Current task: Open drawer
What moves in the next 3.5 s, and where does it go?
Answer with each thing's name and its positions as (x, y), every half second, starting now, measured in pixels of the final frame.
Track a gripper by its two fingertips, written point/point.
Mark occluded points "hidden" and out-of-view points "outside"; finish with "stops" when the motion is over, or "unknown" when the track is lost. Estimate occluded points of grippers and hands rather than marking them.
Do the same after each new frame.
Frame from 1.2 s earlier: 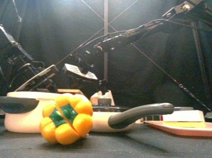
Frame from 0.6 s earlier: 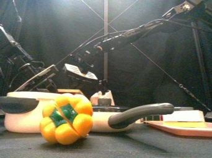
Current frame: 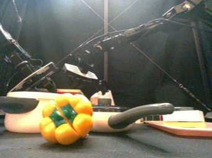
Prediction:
red drawer: (60, 100) (55, 99) (51, 98) (50, 97) (49, 97) (49, 97) (50, 99) (51, 100)
left gripper: (57, 99)/(54, 101) (52, 98)/(49, 101) (48, 98)/(44, 101) (47, 98)/(43, 100) (46, 97)/(41, 100) (45, 96)/(40, 100) (48, 90)/(37, 98) (50, 85)/(34, 97)

